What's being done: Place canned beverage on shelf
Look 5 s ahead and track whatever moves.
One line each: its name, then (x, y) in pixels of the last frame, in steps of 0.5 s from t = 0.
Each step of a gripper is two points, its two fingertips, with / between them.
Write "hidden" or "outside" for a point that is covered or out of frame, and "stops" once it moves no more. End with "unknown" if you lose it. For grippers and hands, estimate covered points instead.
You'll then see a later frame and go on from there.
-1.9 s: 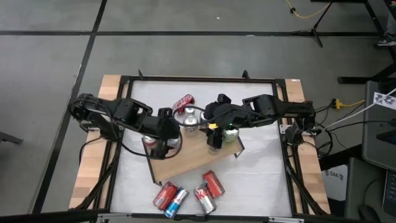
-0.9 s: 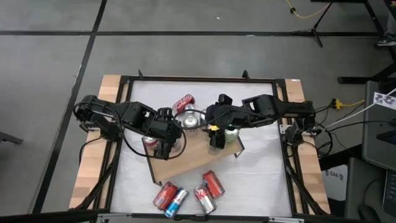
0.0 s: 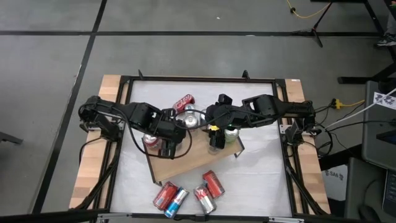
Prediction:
slim silver can: (176, 142) (178, 138) (180, 134) (181, 131) stops
robot's left gripper: (178, 132)/(177, 142) (179, 121)/(179, 132) (181, 120)/(182, 131) (182, 121)/(183, 132) (183, 120)/(183, 133) (182, 120)/(183, 133) (182, 120)/(183, 134) (180, 118)/(181, 135) (174, 119)/(175, 136) (165, 112)/(165, 130) (160, 109)/(159, 127)
robot's right gripper: (203, 130)/(206, 115) (203, 130)/(206, 115) (203, 130)/(206, 115) (203, 130)/(206, 115) (203, 130)/(206, 115) (203, 130)/(206, 115) (203, 130)/(206, 115) (203, 130)/(206, 115) (203, 133)/(206, 118) (210, 153)/(212, 137) (217, 176)/(221, 161)

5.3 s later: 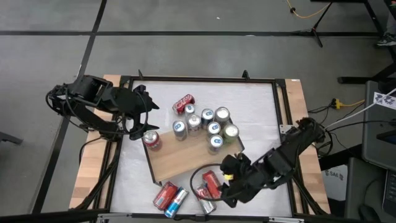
robot's right gripper: (217, 189)/(224, 176) (214, 187)/(223, 178) (210, 187)/(219, 178) (208, 189)/(217, 181) (208, 189)/(217, 181) (208, 189)/(217, 181) (207, 189)/(217, 180) (206, 188)/(218, 178) (208, 188)/(219, 178) (209, 189)/(219, 180) (210, 190)/(220, 182)

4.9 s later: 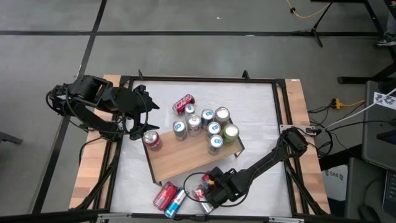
red soda can with blue logo: (212, 183) (210, 183) (202, 185) (188, 178) (178, 174) (169, 172) (165, 171) (163, 169) stops
robot's left gripper: (160, 109)/(160, 127) (160, 109)/(160, 127) (166, 120)/(160, 140) (164, 138)/(151, 157) (163, 149)/(149, 167) (166, 150)/(152, 168) (167, 157)/(152, 174) (173, 162)/(157, 180) (171, 163)/(159, 178) (171, 164)/(158, 178) (168, 161)/(156, 175)
robot's right gripper: (211, 189)/(220, 181) (210, 191)/(219, 182) (202, 194)/(211, 182) (186, 191)/(193, 178) (169, 184)/(171, 171) (168, 184)/(170, 171) (166, 185)/(167, 174) (164, 183)/(166, 173) (164, 183)/(166, 173) (165, 184)/(168, 173) (176, 187)/(180, 173)

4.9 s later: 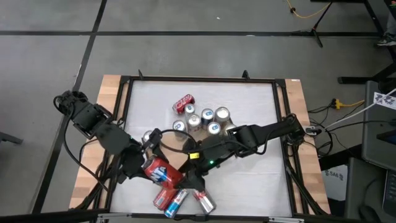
red soda can with blue logo: (163, 172) (157, 162) (153, 154) (160, 160) (162, 160) hidden hidden hidden hidden hidden hidden
robot's left gripper: (169, 162)/(156, 176) (161, 151)/(151, 165) (157, 146)/(148, 160) (165, 154)/(154, 164) (165, 154)/(154, 164) (163, 153)/(152, 162) (164, 150)/(152, 162) stops
robot's right gripper: (174, 188)/(177, 174) (181, 184)/(185, 169) stops

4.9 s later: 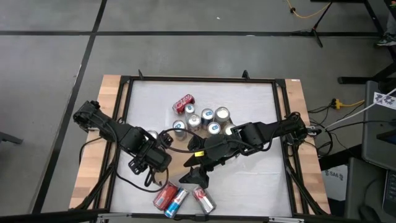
robot's left gripper: (166, 149)/(151, 162) (171, 151)/(157, 166) (175, 156)/(161, 172) (179, 147)/(166, 163) (175, 144)/(164, 160) (174, 148)/(161, 165) (165, 122)/(157, 143) (145, 83)/(146, 105) (131, 76)/(135, 96) (125, 71)/(130, 90) (124, 71)/(129, 90)
robot's right gripper: (179, 181)/(184, 167) (179, 181)/(184, 167) (179, 181)/(184, 167) (180, 182)/(184, 167) (180, 182)/(184, 167) (180, 182)/(184, 166) (183, 172)/(186, 156) (192, 147)/(195, 130) (211, 110)/(217, 94) (230, 86)/(236, 69) (232, 79)/(239, 63)

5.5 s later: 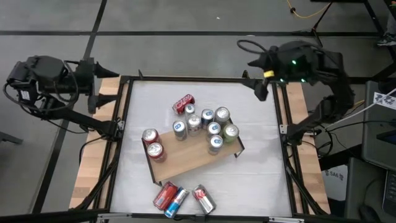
robot's left gripper: (122, 76)/(125, 96) (121, 75)/(123, 96) (121, 75)/(123, 96) (127, 70)/(131, 92) (160, 71)/(160, 92) (188, 78)/(185, 94) (193, 86)/(189, 101) (195, 89)/(191, 104) (192, 95)/(189, 109) (193, 97)/(189, 111) (194, 100)/(189, 115)
robot's right gripper: (240, 82)/(247, 66) (236, 84)/(244, 67) (187, 76)/(196, 63) (178, 79)/(188, 69) (179, 83)/(188, 72) (197, 88)/(204, 75) (208, 92)/(215, 78) (213, 88)/(221, 74) (216, 89)/(223, 74) (220, 91)/(227, 76) (223, 94)/(230, 78)

